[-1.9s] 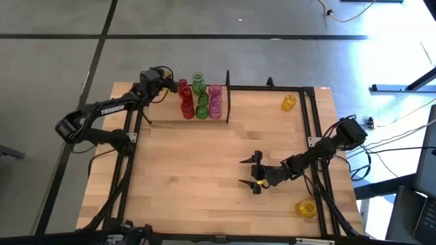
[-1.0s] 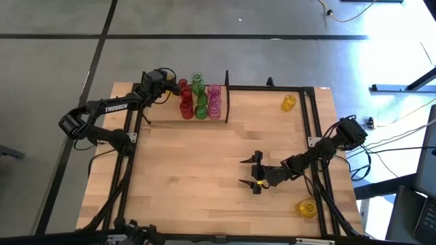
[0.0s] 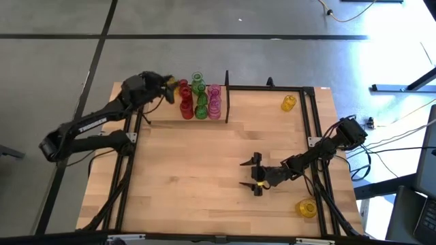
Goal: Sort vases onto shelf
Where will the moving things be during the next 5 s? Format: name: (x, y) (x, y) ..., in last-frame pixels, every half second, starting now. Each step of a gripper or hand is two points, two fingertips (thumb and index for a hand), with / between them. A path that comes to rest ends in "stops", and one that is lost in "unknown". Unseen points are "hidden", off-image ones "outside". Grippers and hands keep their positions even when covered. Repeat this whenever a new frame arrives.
small yellow glass vase: (289, 103) (289, 103) (289, 103) (289, 103) (289, 103) (289, 103) (288, 104) (286, 104) (282, 107) (270, 120) (247, 146)
robot's left gripper: (172, 76)/(179, 81) (190, 103)/(191, 112) (197, 136)/(197, 146) (200, 139)/(200, 150) stops
robot's right gripper: (239, 182)/(240, 165) (237, 191)/(236, 174) (241, 178)/(243, 161) (268, 122)/(280, 109) (281, 105)/(294, 96) (281, 103)/(294, 96) (279, 105)/(291, 98) (281, 104)/(287, 101) (285, 103)/(285, 102) (275, 115)/(275, 115) (251, 141)/(251, 141)

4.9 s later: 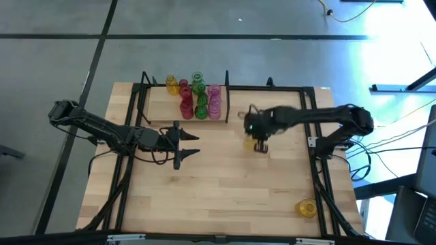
small yellow glass vase: (251, 142) (229, 165) (223, 173) (224, 170) (227, 165) (228, 161) stops
robot's left gripper: (200, 139)/(200, 150) (200, 139)/(200, 150) (200, 140)/(200, 151) (200, 140)/(200, 151) (200, 140)/(200, 151) (200, 140)/(200, 151) (204, 143)/(204, 154) (220, 149)/(220, 160) (227, 154)/(229, 164) stops
robot's right gripper: (256, 136)/(256, 136) (233, 161)/(233, 160) (229, 167)/(229, 167) (231, 158)/(231, 158) (232, 155)/(232, 155) (231, 160)/(230, 156) (236, 172)/(235, 164) (250, 176)/(249, 168) (253, 174)/(253, 167) stops

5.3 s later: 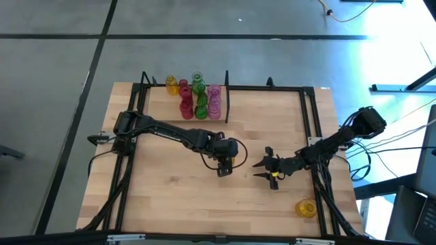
small yellow glass vase: (228, 161) (228, 161) hidden hidden hidden hidden hidden hidden hidden (171, 97) (172, 98)
robot's left gripper: (229, 153)/(231, 163) (230, 154)/(231, 163) (229, 157)/(230, 164) (216, 157)/(218, 165) (195, 148)/(198, 155) (171, 127)/(176, 133) (166, 107)/(172, 110) (163, 93)/(170, 95) (168, 91)/(174, 93) stops

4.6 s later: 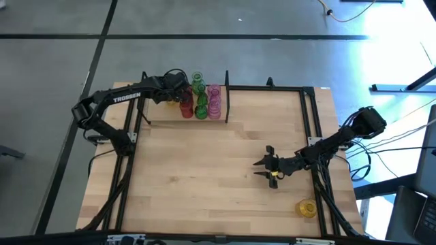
wide yellow glass vase: (307, 208) (307, 208) (307, 208) (307, 208) (307, 208) (307, 208) (307, 208) (307, 208) (307, 208) (305, 209) (286, 200)
robot's left gripper: (169, 92)/(176, 94) (168, 91)/(177, 94) (167, 90)/(176, 93) (178, 98)/(186, 103) (202, 125)/(207, 135) (214, 154)/(215, 167) (212, 162)/(212, 174) (212, 162)/(212, 174) (213, 160)/(213, 172) stops
robot's right gripper: (254, 172)/(253, 165) (254, 172)/(253, 165) (254, 172)/(253, 165) (253, 172)/(253, 165) (256, 180)/(256, 173) (279, 195)/(280, 187) (308, 203)/(311, 196) (311, 207)/(314, 200) (310, 208)/(313, 200) (308, 208)/(311, 202) (292, 201)/(292, 199)

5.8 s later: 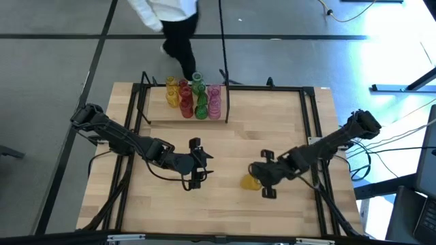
wide yellow glass vase: (251, 182) hidden hidden (247, 178) (247, 178) (247, 178) (247, 178) (247, 178) (247, 178) (243, 180) (242, 180)
robot's left gripper: (214, 158)/(214, 171) (213, 160)/(213, 172) (213, 161)/(213, 174) (213, 161)/(213, 174) (213, 161)/(213, 174) (217, 161)/(218, 174) (238, 164)/(238, 176) (247, 166)/(249, 177) (245, 167)/(247, 178) stops
robot's right gripper: (257, 179)/(257, 178) (250, 173)/(250, 172) (250, 173)/(249, 172) (247, 176)/(247, 169) (247, 177)/(247, 171) (261, 183)/(260, 176) (270, 183)/(270, 176) (268, 175)/(268, 168) stops

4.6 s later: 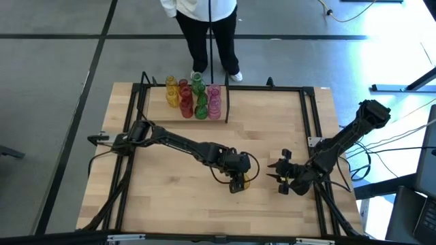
wide yellow glass vase: (242, 180) (242, 180) (240, 179) (228, 176) (206, 163) (184, 137) (173, 118) (171, 110) (173, 110) stops
hand on the left: outside outside (217, 1)/(219, 5) (221, 2)/(224, 7) (221, 2)/(223, 7) (217, 10)/(218, 17) outside outside outside outside outside
hand on the right: outside outside (266, 23)/(266, 27) (271, 24)/(271, 28) (269, 25)/(269, 28) (260, 27)/(261, 30) (249, 25)/(250, 31) (241, 22)/(243, 29) (248, 21)/(249, 25) (250, 28)/(252, 33) (261, 39)/(260, 43)
robot's left gripper: (242, 170)/(244, 181) (242, 171)/(244, 178) (243, 174)/(243, 176) (232, 172)/(233, 174) (210, 164)/(210, 166) (181, 137)/(182, 138) (169, 109)/(170, 110) (171, 107)/(172, 107) (171, 104)/(173, 105) stops

